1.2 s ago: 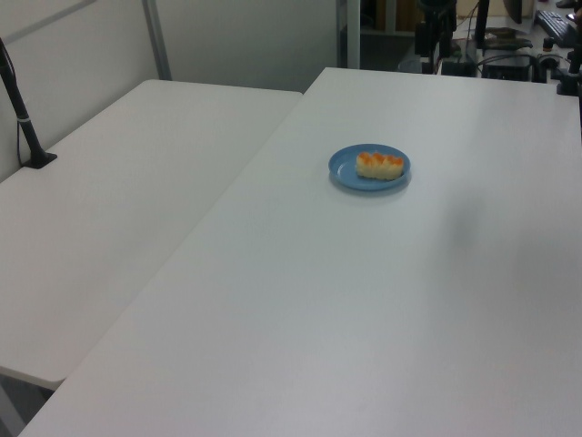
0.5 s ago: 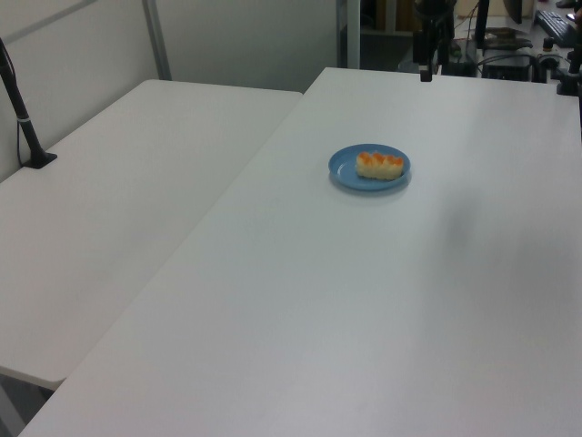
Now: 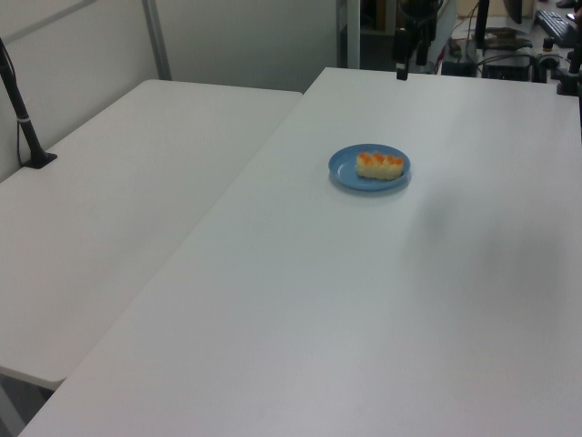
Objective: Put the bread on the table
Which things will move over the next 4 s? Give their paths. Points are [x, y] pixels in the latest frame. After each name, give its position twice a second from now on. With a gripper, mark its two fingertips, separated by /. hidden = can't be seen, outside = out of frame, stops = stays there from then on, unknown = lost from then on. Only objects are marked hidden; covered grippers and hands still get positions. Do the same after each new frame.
yellow bread loaf with orange crust: [379, 166] [379, 166] [379, 165] [379, 161] [397, 144] [456, 139] [469, 162] [469, 168] [469, 168]
gripper: [422, 66]/[404, 80] [400, 99]/[382, 115] [385, 148]/[369, 167] [374, 156]/[369, 163] [390, 141]/[389, 143] [452, 140]/[451, 142] [464, 156]/[461, 162] [463, 133]/[453, 148] [446, 60]/[437, 74]

